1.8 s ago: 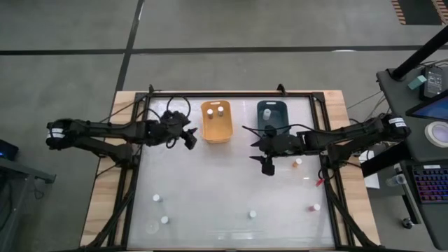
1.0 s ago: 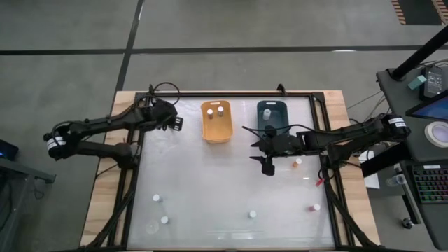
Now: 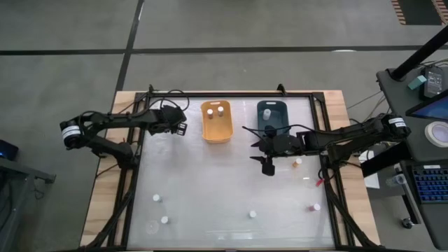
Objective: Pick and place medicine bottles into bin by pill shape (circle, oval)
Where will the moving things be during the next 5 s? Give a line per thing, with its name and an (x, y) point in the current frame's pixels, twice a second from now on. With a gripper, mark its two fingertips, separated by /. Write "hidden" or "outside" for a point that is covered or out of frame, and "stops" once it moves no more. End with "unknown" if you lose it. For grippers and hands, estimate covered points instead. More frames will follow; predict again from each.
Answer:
robot's left gripper: (169, 123)/(174, 124) (172, 123)/(176, 124) (187, 118)/(191, 120) (202, 117)/(205, 119) (217, 114)/(220, 117) (222, 115)/(224, 118) (222, 117)/(224, 119) (220, 117)/(223, 121) (220, 116)/(223, 120) (222, 114)/(225, 119) (223, 117)/(225, 123)
robot's right gripper: (250, 157)/(251, 147) (250, 157)/(251, 147) (250, 158)/(251, 147) (251, 159)/(253, 148) (251, 159)/(253, 148) (251, 159)/(253, 148) (251, 159)/(253, 148) (251, 159)/(253, 148) (251, 159)/(253, 148) (251, 160)/(253, 151) (274, 171)/(278, 163)

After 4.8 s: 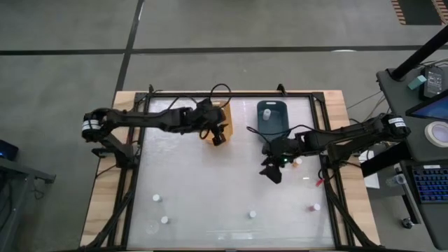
robot's left gripper: (225, 117)/(227, 123) (216, 115)/(219, 121) (213, 116)/(216, 121) (214, 115)/(216, 121) (214, 115)/(216, 121) (213, 114)/(216, 120) (208, 107)/(211, 113) (196, 105)/(200, 111) (190, 103)/(194, 109) stops
robot's right gripper: (259, 173)/(261, 165) (287, 166)/(294, 160) (295, 165)/(303, 159) (294, 165)/(301, 159) (295, 164)/(299, 161) (291, 164)/(295, 160) (273, 153)/(277, 149) (249, 135)/(252, 131) (235, 123)/(237, 118) (226, 125)/(228, 120) (222, 127)/(223, 122)

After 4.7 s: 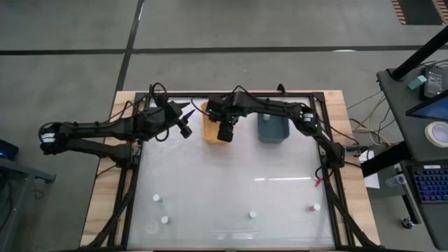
robot's right gripper: (224, 127)/(226, 122) (221, 127)/(222, 122) (222, 131)/(223, 126) (221, 131)/(223, 126) (221, 131)/(223, 123) (225, 131)/(227, 123) (233, 149)/(235, 139) (246, 175)/(246, 164) (254, 210)/(253, 199) (260, 225)/(261, 213) (255, 221)/(255, 206)

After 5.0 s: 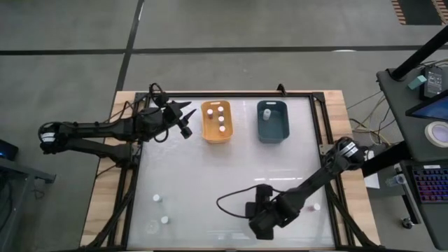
robot's left gripper: (191, 102)/(195, 108) (191, 103)/(195, 108) (191, 103)/(195, 108) (191, 102)/(195, 108) (191, 102)/(195, 108) (196, 106)/(200, 112) (203, 117)/(205, 125) stops
robot's right gripper: (255, 221)/(255, 206) (253, 221)/(252, 207) (252, 220)/(251, 208) (252, 218)/(251, 211) (251, 218)/(251, 211) (250, 189)/(251, 183) (260, 136)/(263, 131) (274, 122)/(277, 119) (277, 121)/(280, 117) (277, 116)/(280, 113) (273, 116)/(276, 112)

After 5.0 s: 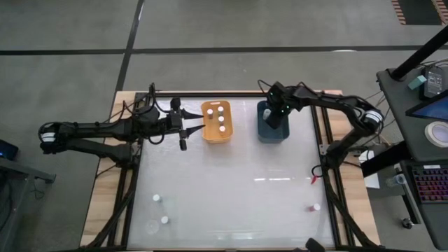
robot's left gripper: (203, 117)/(205, 124) (203, 117)/(205, 124) (203, 117)/(205, 124) (203, 118)/(205, 125) (204, 129)/(205, 135) (203, 156)/(203, 160) (181, 193)/(185, 195) (165, 205)/(171, 208) (151, 205)/(158, 208) (154, 199)/(161, 203) (153, 198)/(162, 202)
robot's right gripper: (273, 116)/(276, 112) (271, 114)/(274, 110) (271, 111)/(274, 107) (265, 115)/(268, 111) (256, 122)/(258, 117) (255, 127)/(257, 122) (253, 131)/(254, 125) (253, 136)/(253, 130) stops

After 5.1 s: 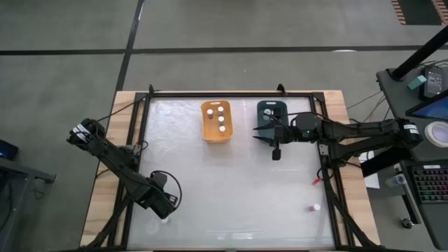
robot's left gripper: (153, 197)/(162, 201) (154, 198)/(162, 201) (157, 199)/(161, 201) (166, 202)/(171, 204) (184, 181)/(188, 184) (203, 147)/(205, 150) (206, 121)/(209, 124) (208, 112)/(210, 116) (209, 115)/(211, 119) (210, 117)/(212, 120) (211, 119)/(213, 122)

